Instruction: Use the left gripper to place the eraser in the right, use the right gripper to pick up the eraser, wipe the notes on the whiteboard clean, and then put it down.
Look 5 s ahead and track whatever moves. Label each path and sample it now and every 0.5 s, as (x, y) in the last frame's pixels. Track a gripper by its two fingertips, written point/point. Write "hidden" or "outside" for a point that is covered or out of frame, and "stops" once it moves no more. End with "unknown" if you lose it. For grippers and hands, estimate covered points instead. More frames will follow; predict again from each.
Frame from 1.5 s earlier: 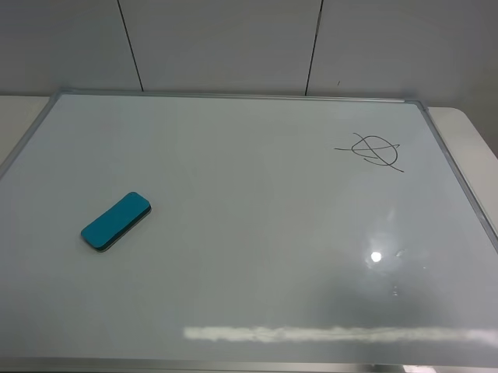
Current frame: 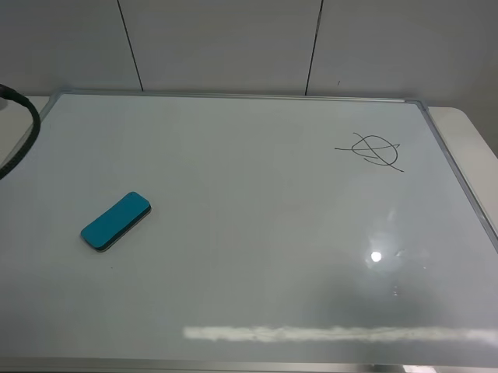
teal whiteboard eraser: (116, 221) (116, 221) (116, 221) (116, 221) (147, 210) (183, 211) (218, 216) (253, 221) (260, 221) stops
left gripper: outside outside (104, 213)/(126, 226) (106, 212)/(128, 226) (137, 203)/(162, 217) (174, 201)/(207, 217) (210, 200)/(253, 219) (246, 200)/(298, 222) (249, 197)/(299, 222) (244, 185)/(286, 219) (215, 129)/(270, 167)

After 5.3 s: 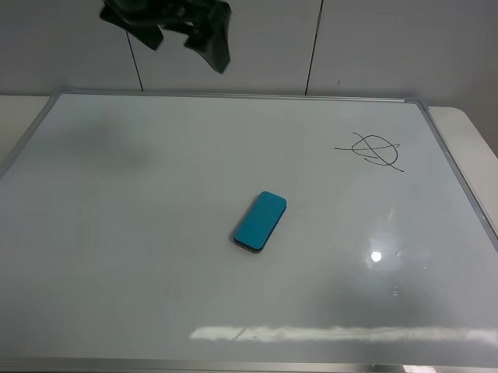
right gripper: outside outside outside outside outside outside outside outside outside (430, 163)/(493, 214) (335, 165)/(401, 210)

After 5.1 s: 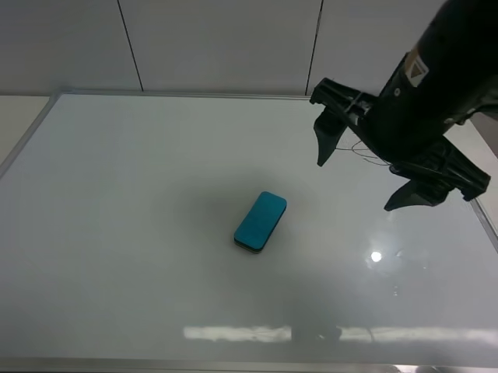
right gripper: (320, 166)/(386, 209) (265, 163)/(321, 193) (230, 188)/(281, 214) (235, 194)/(286, 216) (231, 202)/(281, 222) (222, 211)/(272, 229) (222, 218)/(272, 236) (222, 226)/(270, 246) (222, 224)/(270, 245) (226, 222)/(274, 243) (236, 223)/(269, 237)

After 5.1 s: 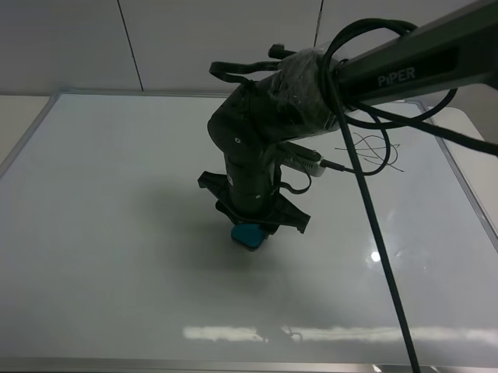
teal whiteboard eraser: (258, 220) (258, 221) (286, 190) (326, 139) (368, 99) (412, 95) (435, 109) (453, 174) (428, 183) (396, 173) (347, 155)
right gripper: (238, 223)/(268, 236) (239, 225)/(268, 238) (266, 195)/(300, 207) (303, 147)/(345, 152) (345, 112)/(392, 111) (391, 110)/(437, 108) (415, 123)/(460, 122) (435, 187)/(479, 184) (413, 194)/(450, 192) (383, 181)/(414, 181) (333, 161)/(361, 162)

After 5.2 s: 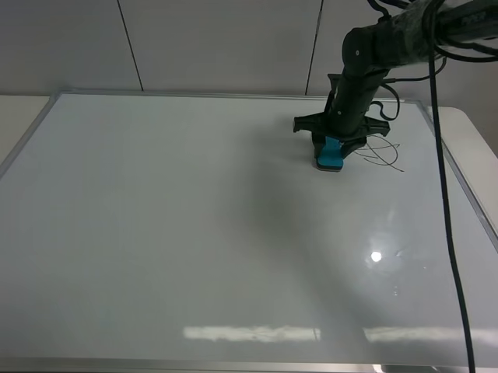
teal whiteboard eraser: (330, 152) (333, 150) (391, 142) (361, 143) (341, 142) (362, 137) (365, 134) (325, 131) (356, 142) (404, 154) (395, 156)
right gripper: (316, 157)/(342, 158) (320, 155)/(346, 156) (377, 148)/(405, 149) (349, 150)/(375, 149) (328, 149)/(354, 148) (348, 142)/(373, 144) (350, 138)/(376, 141) (312, 136)/(337, 137) (343, 147)/(369, 149) (389, 158)/(416, 162) (380, 160)/(408, 163)

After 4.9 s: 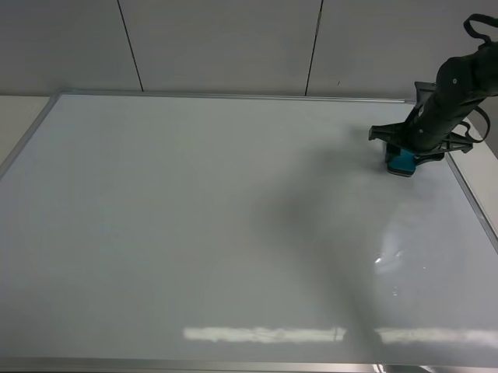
teal whiteboard eraser: (402, 157) (374, 151) (373, 146) (372, 142) (358, 147) (373, 174) (390, 203) (394, 225) stops
right gripper: (387, 161)/(415, 165) (360, 157)/(387, 159) (359, 151)/(386, 154) (358, 146)/(384, 149) (344, 151)/(371, 154) (358, 181)/(390, 181) (370, 212)/(414, 210) (368, 236)/(425, 235) (365, 239)/(431, 240) (407, 136)/(455, 154) outside

